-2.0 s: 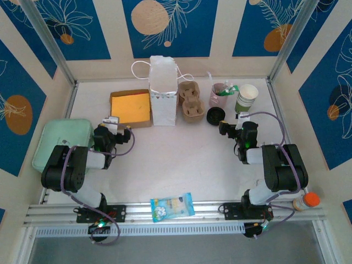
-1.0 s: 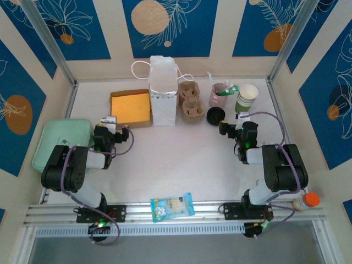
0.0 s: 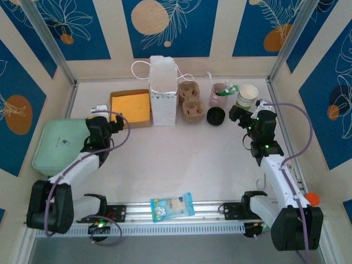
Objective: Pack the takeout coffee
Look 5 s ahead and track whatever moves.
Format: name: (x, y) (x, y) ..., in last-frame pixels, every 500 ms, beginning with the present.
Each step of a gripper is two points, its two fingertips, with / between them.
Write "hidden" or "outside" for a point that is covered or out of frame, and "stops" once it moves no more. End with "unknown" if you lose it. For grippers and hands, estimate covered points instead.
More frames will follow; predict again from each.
green paper cup: (247, 96) (247, 96) (247, 96) (247, 96) (247, 96) (247, 96) (247, 96) (247, 96) (247, 95) (247, 94) (250, 88)
robot's left gripper: (96, 117)/(117, 114) (110, 124)/(130, 123) (129, 132)/(147, 135) (132, 137)/(149, 140) (131, 141)/(148, 144) (129, 144)/(146, 146) (128, 145)/(144, 147) (127, 145)/(144, 147) stops
robot's right gripper: (235, 108)/(253, 114) (226, 114)/(245, 121) (238, 106)/(256, 114) (250, 97)/(265, 106) (253, 90)/(266, 99) (258, 90)/(268, 97) (257, 94)/(263, 98) (256, 95)/(260, 98) (255, 96)/(257, 97) (257, 94)/(258, 94) (261, 91)/(261, 91)

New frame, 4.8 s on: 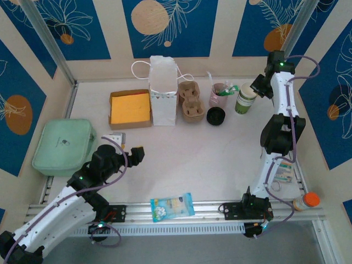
green paper cup: (247, 94) (254, 78) (244, 80) (231, 89) (217, 105) (204, 123) (190, 135) (186, 141) (187, 144) (188, 145) (190, 146)
robot's left gripper: (125, 145)/(141, 147) (125, 144)/(142, 146) (125, 144)/(142, 146) (126, 144)/(142, 146) (129, 144)/(144, 146) (132, 143)/(147, 144) (136, 143)/(150, 144) (136, 144)/(151, 144) (137, 143)/(152, 144) (139, 144)/(153, 146) (141, 145)/(155, 146)
robot's right gripper: (259, 94)/(259, 95) (266, 80)/(267, 80) (265, 74)/(265, 74) (243, 89)/(244, 89) (230, 103)/(231, 103) (215, 120)/(215, 120) (201, 130)/(201, 130) (196, 135)/(196, 135) (198, 139)/(198, 139) (197, 141)/(200, 141) (197, 140)/(206, 140)

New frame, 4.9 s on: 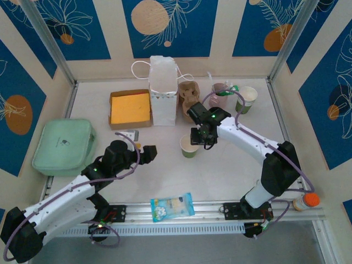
black cup lid: hidden hidden (216, 115) (216, 115) (216, 115) (216, 115) (215, 115) (215, 112) (214, 110) (212, 111) (205, 116)
robot's left gripper: (141, 145)/(155, 146) (141, 144)/(156, 145) (142, 144)/(157, 145) (142, 144)/(157, 145) (142, 144)/(156, 145) (141, 144)/(156, 146) (141, 144)/(156, 146) (141, 144)/(156, 146) (141, 142)/(157, 145) (145, 138)/(160, 141) (160, 132)/(174, 138)
robot's right gripper: (196, 142)/(205, 141) (207, 132)/(216, 133) (228, 122)/(235, 126) (228, 120)/(233, 124) (225, 113)/(229, 117) (223, 114)/(228, 117) (223, 116)/(227, 118) (224, 115)/(225, 116) (223, 116)/(224, 116) (220, 116)/(221, 116) (216, 117)/(218, 118)

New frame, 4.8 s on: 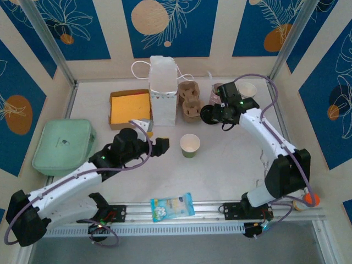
black cup lid: (209, 114) (200, 119) (192, 123) (190, 124) (190, 124) (188, 122) (180, 117) (172, 113) (181, 112) (185, 112) (185, 112)
robot's left gripper: (153, 134)/(168, 139) (169, 125)/(183, 130) (178, 124)/(187, 128) (180, 125)/(187, 127) (182, 126)/(185, 127) (180, 125)/(180, 125) (170, 119)/(170, 119) (163, 117)/(163, 117) (173, 119)/(173, 119) (178, 120)/(178, 120) (179, 121)/(179, 121)
robot's right gripper: (219, 117)/(220, 117) (210, 120)/(211, 120) (203, 123)/(205, 123) (200, 123)/(202, 123) (201, 122)/(203, 122) (198, 123)/(202, 122) (199, 118)/(209, 117) (209, 110)/(216, 115) (202, 105)/(205, 112) (197, 102)/(200, 108) (194, 103)/(196, 108)

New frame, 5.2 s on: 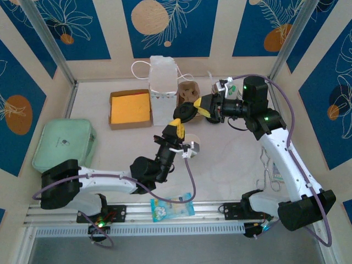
black cup lid: (185, 112) (186, 112) (186, 112) (187, 113) (188, 113) (191, 111) (195, 109) (200, 116) (201, 129) (197, 136) (193, 139)
robot's left gripper: (179, 121)/(179, 121) (181, 122)/(182, 123) (181, 122)/(182, 123) (182, 123)/(182, 123) (182, 123)/(182, 123) (183, 123)/(187, 126) (179, 121)/(186, 127) (151, 106)/(164, 116) (155, 126)/(164, 130) (168, 137)/(173, 136) (170, 139)/(175, 137)
robot's right gripper: (194, 104)/(195, 107) (195, 104)/(196, 105) (195, 105)/(196, 106) (195, 105)/(196, 107) (196, 106)/(196, 106) (197, 105)/(197, 105) (203, 104)/(203, 105) (212, 109)/(212, 109) (211, 124)/(211, 125) (206, 131)/(206, 132) (202, 134)/(202, 135)

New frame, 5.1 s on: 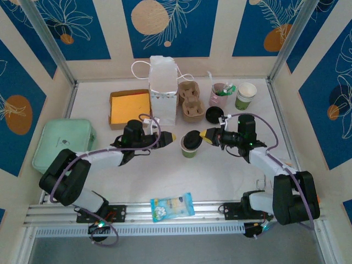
robot's left gripper: (170, 139)/(175, 137) (171, 138)/(175, 137) (171, 140)/(176, 138) (171, 142)/(176, 140) (173, 141)/(178, 140) (174, 142)/(179, 141) (174, 142)/(179, 142) (176, 139)/(182, 138) (178, 140)/(185, 141) stops
robot's right gripper: (201, 135)/(201, 135) (200, 136)/(200, 136) (200, 138)/(200, 138) (201, 139)/(202, 141) (201, 140)/(202, 142) (200, 140)/(202, 142) (199, 140)/(202, 143) (199, 138)/(205, 142) (195, 141)/(204, 144) (194, 141)/(202, 144) (195, 140)/(201, 143)

